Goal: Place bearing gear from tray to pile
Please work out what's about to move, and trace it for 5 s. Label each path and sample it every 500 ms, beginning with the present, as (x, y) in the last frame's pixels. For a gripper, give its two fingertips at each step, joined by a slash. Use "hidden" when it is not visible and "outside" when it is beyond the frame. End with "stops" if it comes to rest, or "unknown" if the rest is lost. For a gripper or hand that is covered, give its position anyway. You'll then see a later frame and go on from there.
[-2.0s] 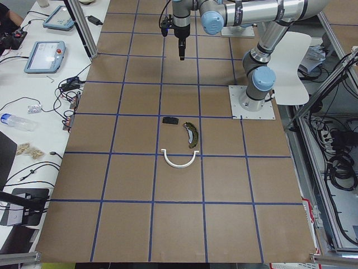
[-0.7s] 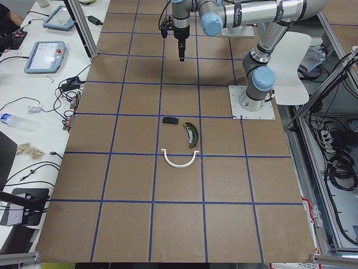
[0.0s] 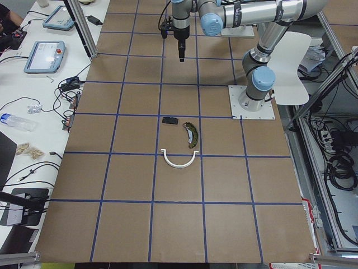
robot's right gripper: outside outside outside outside outside outside outside outside (162, 20)/(162, 18) (172, 50)/(172, 48) (175, 63)/(175, 59)

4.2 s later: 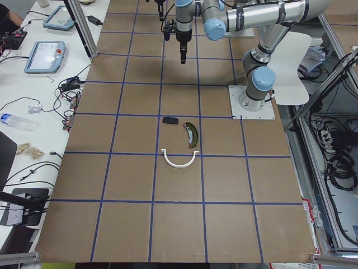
robot's left gripper: (183, 64)/(184, 53) (182, 64)/(183, 52) (182, 64)/(183, 53) (183, 66)/(183, 55) (180, 63)/(182, 52) (178, 63)/(181, 53) (176, 67)/(179, 58) (173, 70)/(176, 61) (173, 70)/(175, 64) stops
robot's right gripper: (167, 34)/(166, 32) (176, 60)/(175, 57) (171, 56)/(170, 50) (164, 17)/(159, 11) outside outside outside outside outside outside outside

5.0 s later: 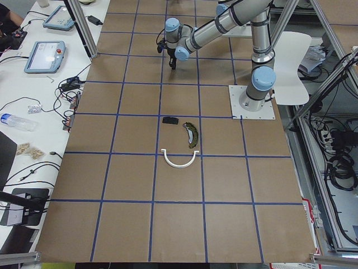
small black bearing gear: (174, 68) (169, 73) (164, 78) (159, 83) (163, 98) (167, 113) (172, 127) (173, 129) (174, 131) stops
robot's left gripper: (174, 70)/(175, 65) (171, 67)/(172, 64) (161, 67)/(162, 65) (160, 89)/(161, 86) (166, 114)/(167, 111) (171, 125)/(172, 122) (173, 128)/(173, 125) (174, 132)/(174, 128) (173, 134)/(174, 128) (169, 131)/(169, 119) (161, 106)/(162, 95)
robot's right gripper: outside outside outside (167, 20)/(166, 18) (176, 46)/(176, 44) (180, 62)/(179, 59) (169, 51)/(169, 43) (162, 18)/(163, 11) outside stops

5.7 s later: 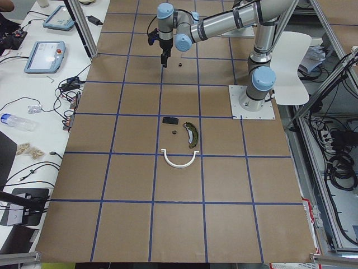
small black bearing gear: (180, 65) (180, 65) (180, 65) (180, 65) (180, 65) (179, 66) (179, 66) (172, 82) (165, 97) (162, 113) (168, 129)
robot's left gripper: (167, 66)/(170, 57) (174, 64)/(177, 55) (175, 65)/(178, 56) (177, 67)/(180, 58) (178, 68)/(181, 60) (179, 68)/(180, 63) (178, 66)/(179, 64) (168, 67)/(169, 65) (159, 92)/(160, 89) (163, 119)/(164, 116) (169, 134)/(170, 131)

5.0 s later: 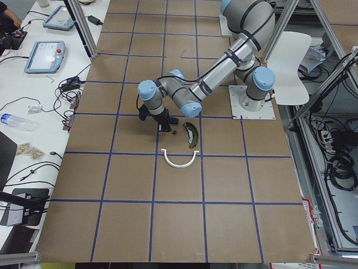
small black bearing gear: (168, 130) (171, 133) (174, 136) stops
robot's left gripper: (169, 135)/(170, 131) (172, 135)/(172, 132) (173, 137)/(174, 134) (174, 138)/(175, 134) (173, 139)/(175, 131) (164, 138)/(168, 125) (153, 114)/(158, 101) (156, 81)/(159, 69) (166, 56)/(168, 44) (173, 46)/(175, 35) (175, 47)/(178, 36)

